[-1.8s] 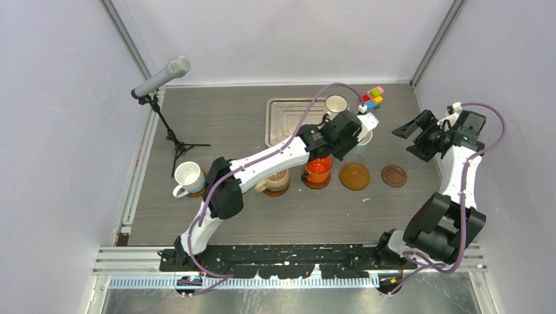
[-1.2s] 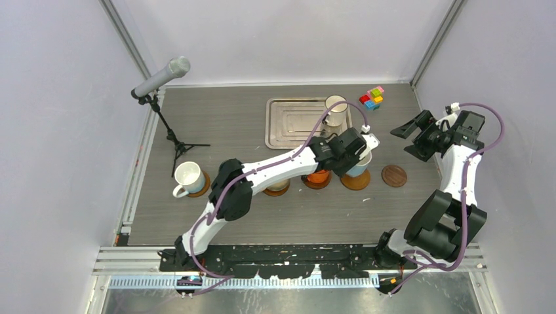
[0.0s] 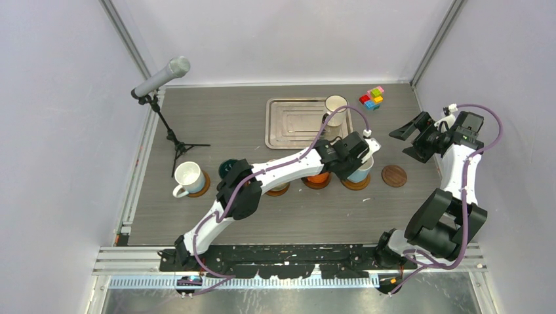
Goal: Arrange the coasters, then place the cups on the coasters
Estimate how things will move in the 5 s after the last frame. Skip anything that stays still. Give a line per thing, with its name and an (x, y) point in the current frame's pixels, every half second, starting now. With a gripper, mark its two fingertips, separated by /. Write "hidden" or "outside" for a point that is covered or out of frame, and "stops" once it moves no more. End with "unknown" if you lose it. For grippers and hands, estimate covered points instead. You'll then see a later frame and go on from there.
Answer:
white mug with black rim and handle: (335, 111) (335, 111) (335, 111) (335, 111) (335, 112) (334, 115) (333, 119) (334, 119) (335, 119) (343, 113) (368, 108)
robot's left gripper: (346, 172)/(348, 175) (346, 171)/(352, 178) (340, 167)/(354, 185) (333, 138)/(349, 159) (286, 132)/(306, 150) (264, 125)/(286, 142) (260, 129)/(282, 145) stops
robot's right gripper: (391, 134)/(403, 149) (391, 134)/(403, 150) (390, 134)/(403, 149) (387, 128)/(400, 142) (343, 113)/(364, 120) (321, 110)/(341, 117) (321, 117)/(340, 122) (328, 118)/(342, 121) (330, 121)/(339, 123) (336, 124)/(339, 124) (371, 116)/(375, 117)

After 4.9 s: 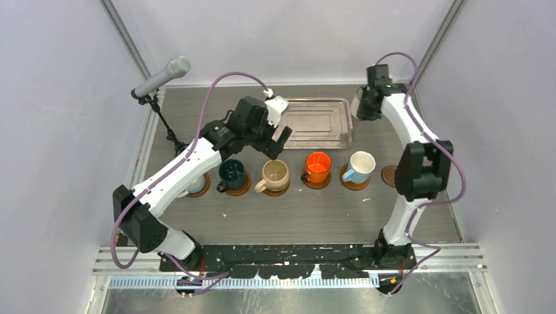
white mug with black rim and handle: (362, 104) (408, 133) (402, 164) (401, 165) stops
robot's right gripper: (361, 117)/(365, 118) (403, 147)/(407, 149) (397, 177)/(400, 179) (395, 178)/(399, 180) (394, 179)/(397, 181) (393, 178)/(397, 180) (392, 178)/(396, 180) (389, 177)/(399, 183) (389, 177)/(399, 184) (394, 178)/(398, 180) (392, 178)/(395, 180)

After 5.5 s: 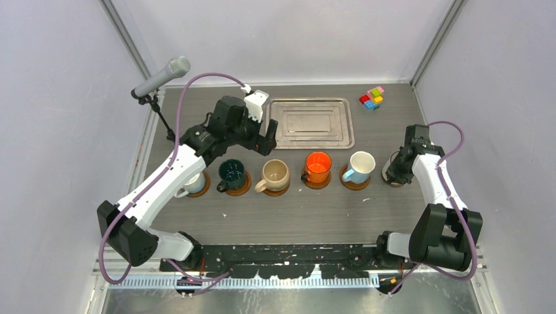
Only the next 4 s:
robot's left gripper: (252, 132)/(275, 143) (252, 132)/(275, 143) (252, 132)/(275, 143) (252, 132)/(275, 144) (250, 135)/(273, 147) (247, 139)/(270, 153) (237, 149)/(258, 165) (221, 154)/(243, 169) (194, 168)/(220, 178)
robot's right gripper: (389, 178)/(393, 180) (390, 178)/(395, 182) (389, 177)/(399, 184) (387, 173)/(404, 183) (390, 171)/(409, 180) (391, 168)/(416, 177) (382, 143)/(406, 149) (352, 141)/(373, 141) (344, 156)/(363, 156)

